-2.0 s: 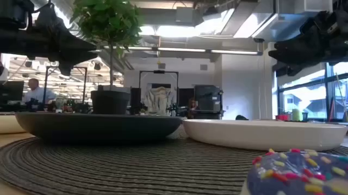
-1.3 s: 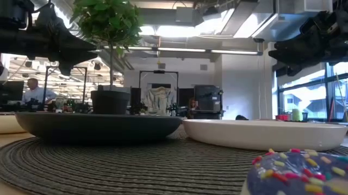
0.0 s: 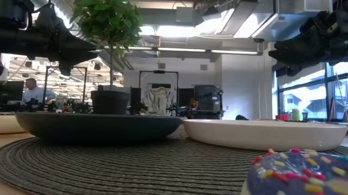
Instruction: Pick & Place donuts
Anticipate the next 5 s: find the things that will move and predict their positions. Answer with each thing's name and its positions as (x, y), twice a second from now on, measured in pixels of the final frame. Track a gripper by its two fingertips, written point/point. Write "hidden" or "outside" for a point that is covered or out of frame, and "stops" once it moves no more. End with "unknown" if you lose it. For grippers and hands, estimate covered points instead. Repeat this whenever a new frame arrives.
pink frosted donut: (266, 123) (266, 123) (266, 123) (266, 123) (266, 123) (266, 123) (266, 123) (266, 123) (257, 113) (243, 99) (243, 102)
robot's right gripper: (273, 47)/(268, 54) (273, 47)/(268, 54) (272, 46)/(268, 55) (270, 46)/(266, 60) (264, 45)/(263, 59) (261, 99)/(268, 103) (260, 118)/(267, 117) (262, 126)/(267, 124) (254, 113)/(256, 113) (236, 76)/(237, 78) (246, 95)/(245, 97)

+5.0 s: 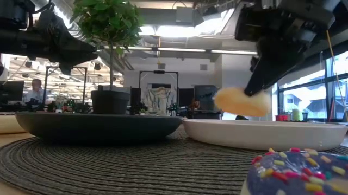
pink frosted donut: (243, 102) (241, 120) (242, 122) (243, 123) stops
light blue frosted donut: hidden hidden hidden hidden hidden hidden hidden hidden (341, 86) (300, 73) (279, 79)
robot's left gripper: (97, 56)/(96, 51) (98, 63)/(97, 58) stops
robot's right gripper: (245, 96)/(243, 98) (245, 121)/(243, 120) (246, 122)/(242, 120) (246, 102)/(242, 102) (322, 76)/(323, 81) outside outside outside outside (292, 62)/(292, 62) (271, 101)/(271, 101)

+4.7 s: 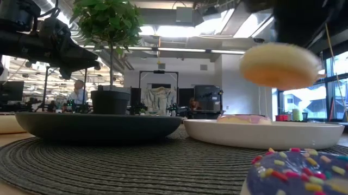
light blue frosted donut: (280, 67) (278, 86) (276, 105) (277, 116) (279, 122) (281, 127) stops
robot's left gripper: (98, 63)/(98, 58) (98, 63)/(98, 58) (98, 63)/(98, 58) (98, 64)/(98, 59) (99, 62)/(98, 57) (92, 48)/(88, 41) (85, 43)/(82, 40) (84, 34)/(84, 34) (87, 34)/(82, 29) (84, 36)/(66, 17) (82, 43)/(64, 25)
robot's right gripper: (275, 74)/(275, 74) (272, 109)/(272, 109) (271, 112)/(271, 112) (273, 112)/(273, 112) (290, 95)/(289, 94) (298, 39)/(295, 47) (294, 56)/(293, 63) (291, 66)/(290, 71) (292, 76)/(293, 78) (290, 73)/(290, 74) (283, 64)/(281, 70)

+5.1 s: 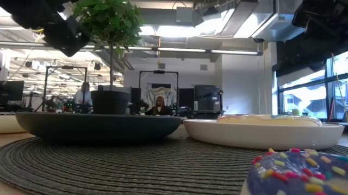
orange frosted donut: hidden hidden hidden hidden hidden hidden hidden (95, 79) (105, 99) (109, 111) (109, 111)
robot's left gripper: (76, 45)/(55, 26) (7, 73)/outside outside outside outside outside outside (95, 80)/(95, 80) (108, 92)/(108, 92) (103, 106)/(103, 105) (103, 106)/(103, 105)
robot's right gripper: (281, 60)/(279, 66) (277, 61)/(276, 67) (277, 61)/(276, 67) (277, 61)/(276, 67) (277, 62)/(276, 67) (277, 62)/(276, 67) (278, 63)/(276, 68) (278, 62)/(276, 68) (277, 62)/(276, 68) (277, 68)/(276, 73) (277, 69)/(276, 74)

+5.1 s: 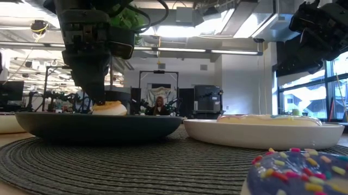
orange frosted donut: (109, 111) (102, 116) (100, 119) stops
robot's left gripper: (103, 106)/(104, 105) (104, 106)/(104, 105) (99, 101)/(99, 99) (39, 98)/(38, 98) (11, 103)/(10, 107) (2, 109)/(3, 114) (6, 111)/(6, 115) (11, 110)/(12, 115) outside outside outside

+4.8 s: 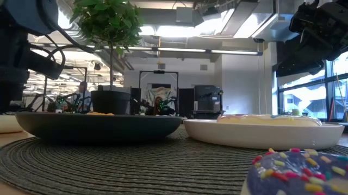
chocolate frosted donut: (8, 123) (10, 117) (52, 87) (122, 42) (182, 45) (218, 75) (216, 100) (216, 101) (217, 101) (219, 103) (220, 105)
robot's left gripper: outside outside (25, 93)/(23, 93) (118, 53)/(118, 51) (201, 33)/(202, 30) (219, 80)/(220, 77) (215, 106)/(216, 105) (215, 106)/(216, 105) (214, 106)/(218, 103) (213, 107)/(217, 103) (212, 108)/(216, 105)
robot's right gripper: (278, 69)/(276, 74) (278, 69)/(276, 74) (278, 69)/(276, 74) (278, 69)/(276, 74) (277, 69)/(276, 74) (277, 69)/(276, 74) (278, 69)/(276, 74) (278, 69)/(276, 74) (278, 69)/(276, 74) (278, 69)/(276, 74) (271, 31)/(266, 41)

